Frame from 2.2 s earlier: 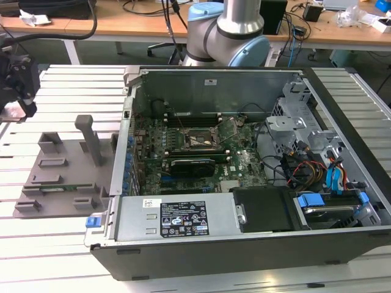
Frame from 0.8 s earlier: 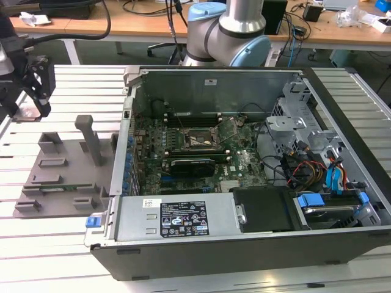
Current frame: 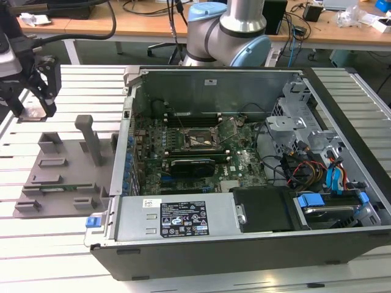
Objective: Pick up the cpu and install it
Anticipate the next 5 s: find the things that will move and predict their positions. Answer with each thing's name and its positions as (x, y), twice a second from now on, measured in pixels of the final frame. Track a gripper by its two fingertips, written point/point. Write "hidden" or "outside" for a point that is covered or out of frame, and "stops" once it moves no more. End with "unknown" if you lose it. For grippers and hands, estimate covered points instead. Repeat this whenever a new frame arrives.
silver square CPU: (33, 112) (37, 112) (40, 112) (44, 112) (50, 112) (59, 111) (68, 111) (75, 111) (79, 111) (82, 111) (86, 110)
gripper: (52, 117)/(24, 117) (55, 117)/(28, 117) (58, 117)/(31, 117) (62, 117)/(35, 117) (66, 117)/(39, 117) (79, 117)/(52, 117) (89, 117)/(62, 117) (93, 116)/(67, 117) (97, 116)/(71, 117) (100, 116)/(74, 117) (103, 116)/(77, 117)

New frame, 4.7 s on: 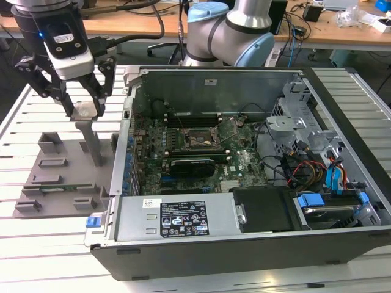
silver square CPU: (84, 110) (87, 110) (89, 110) (92, 110) (94, 110) (98, 110) (102, 110) (107, 110) (114, 110) (121, 109) (130, 109)
gripper: (101, 116)/(75, 117) (104, 116)/(78, 117) (107, 116)/(81, 116) (109, 116)/(83, 116) (111, 116)/(85, 116) (115, 116)/(89, 116) (118, 116)/(93, 116) (123, 115)/(98, 116) (129, 115)/(104, 115) (137, 115)/(112, 115) (146, 114)/(121, 115)

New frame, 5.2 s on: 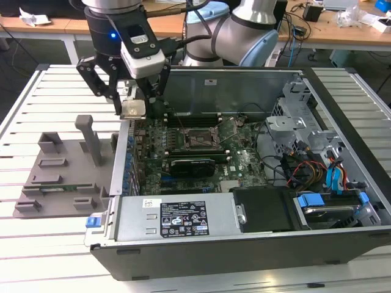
silver square CPU: (133, 109) (143, 109) (152, 108) (157, 108) (163, 107) (168, 107) (173, 107) (178, 107) (183, 107) (188, 107) (192, 109)
gripper: (150, 114)/(125, 115) (158, 113)/(134, 114) (165, 113)/(141, 113) (171, 112)/(147, 113) (175, 112)/(152, 112) (180, 111)/(157, 111) (183, 111)/(161, 111) (189, 110)/(167, 110) (194, 110)/(172, 110) (199, 112)/(177, 112) (202, 114)/(181, 113)

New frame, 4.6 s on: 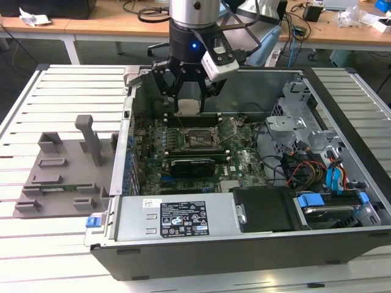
silver square CPU: (188, 107) (193, 110) (197, 111) (202, 113) (203, 115) (205, 117) stops
gripper: (199, 112)/(178, 112) (203, 114)/(182, 114) (208, 115)/(188, 115) (211, 116)/(191, 116) (213, 118)/(193, 118) (215, 121)/(196, 121) stops

